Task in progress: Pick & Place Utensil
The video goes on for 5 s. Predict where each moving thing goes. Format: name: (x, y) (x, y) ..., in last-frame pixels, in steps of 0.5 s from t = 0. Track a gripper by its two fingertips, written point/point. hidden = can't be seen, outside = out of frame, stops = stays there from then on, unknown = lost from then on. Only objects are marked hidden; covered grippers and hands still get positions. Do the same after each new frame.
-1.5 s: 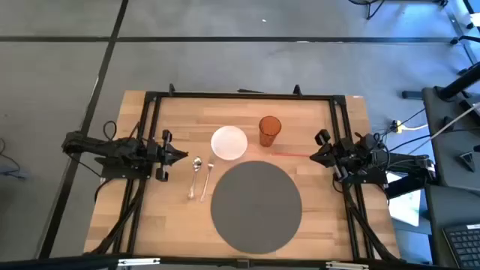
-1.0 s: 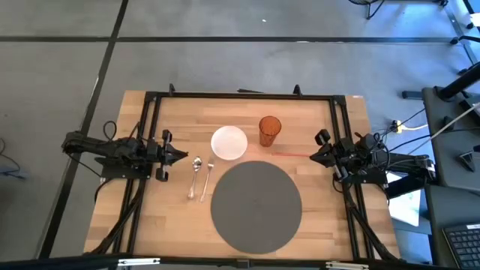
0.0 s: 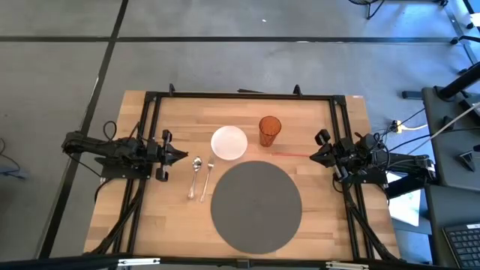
robot's right gripper: (311, 158)/(311, 157) (311, 158)/(311, 157) (311, 158)/(311, 157) (311, 158)/(311, 157) (311, 158)/(311, 157) (311, 158)/(311, 157) (311, 158)/(311, 157) (311, 158)/(311, 157) (311, 158)/(311, 157) (314, 152)/(313, 151) (292, 140)/(292, 140)

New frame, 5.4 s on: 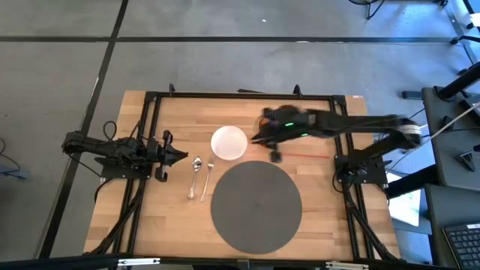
white bowl: (229, 143) (229, 143) (229, 143) (229, 143) (229, 143) (232, 138) (223, 143) (251, 190) (254, 194) (257, 199) (258, 202)
robot's right gripper: (251, 142)/(251, 138) (237, 158)/(234, 146) (235, 162)/(231, 151) (234, 159)/(231, 148) (235, 158)/(233, 147) (233, 153)/(233, 153) (229, 163)/(229, 163) (262, 208)/(262, 208) (263, 216)/(263, 215) (264, 220)/(264, 220) (266, 227)/(263, 222)

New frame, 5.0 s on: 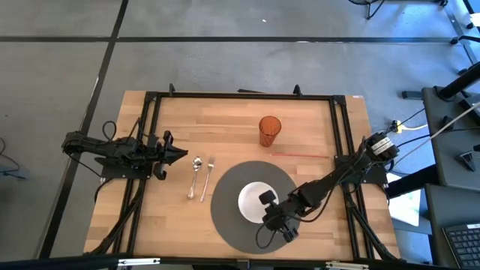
robot's left gripper: (188, 152)/(188, 153) (188, 152)/(188, 153) (188, 151)/(188, 151) (188, 151)/(188, 151) (187, 146)/(187, 146) (186, 137)/(186, 137) (193, 146)/(193, 146) (196, 159)/(196, 159) (193, 170)/(197, 173) (191, 174)/(199, 179) (193, 174)/(197, 177)
robot's right gripper: (266, 227)/(263, 222) (280, 208)/(276, 203) (309, 158)/(309, 158) stops

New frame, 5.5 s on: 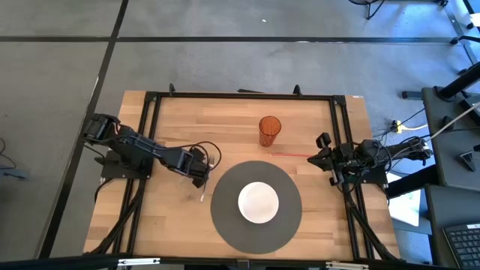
metal spoon: (196, 172) hidden hidden (251, 188) (255, 193) (257, 195) (256, 195) (256, 198) stops
robot's left gripper: (194, 169)/(194, 169) (213, 168)/(213, 168) (241, 183)/(241, 184) (251, 194)/(251, 194) (257, 191)/(257, 191) (261, 195)/(261, 195) (258, 195)/(258, 195) (261, 193)/(259, 194) (262, 186)/(260, 187) (233, 161)/(233, 161) (209, 151)/(209, 151)

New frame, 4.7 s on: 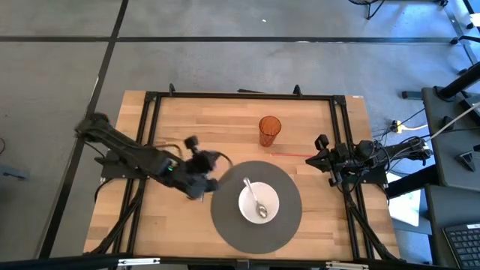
robot's left gripper: (220, 154)/(220, 154) (209, 157)/(209, 157) (205, 154)/(205, 154) (198, 149)/(198, 149) (200, 156)/(200, 156) (208, 166)/(208, 166) (218, 173)/(218, 174) (217, 180)/(217, 181) (212, 174)/(216, 178) (208, 172)/(214, 180) (207, 173)/(213, 180)

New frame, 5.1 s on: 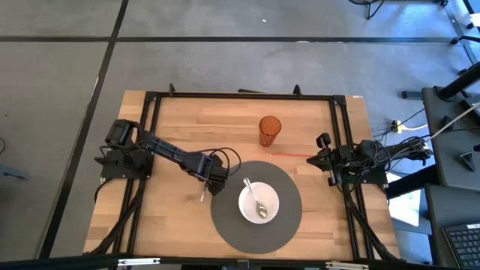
metal fork: (208, 178) (209, 178) hidden hidden (245, 198) (245, 198) (246, 198) (249, 199) (250, 200) stops
robot's left gripper: (206, 172)/(212, 180) (209, 176)/(209, 177) (215, 170)/(215, 170) (231, 179)/(231, 180) (248, 199)/(248, 200) (248, 197)/(248, 197) (254, 196)/(254, 196) (252, 199)/(252, 201) (253, 198)/(253, 202) (249, 188)/(249, 188) (234, 156)/(234, 157)

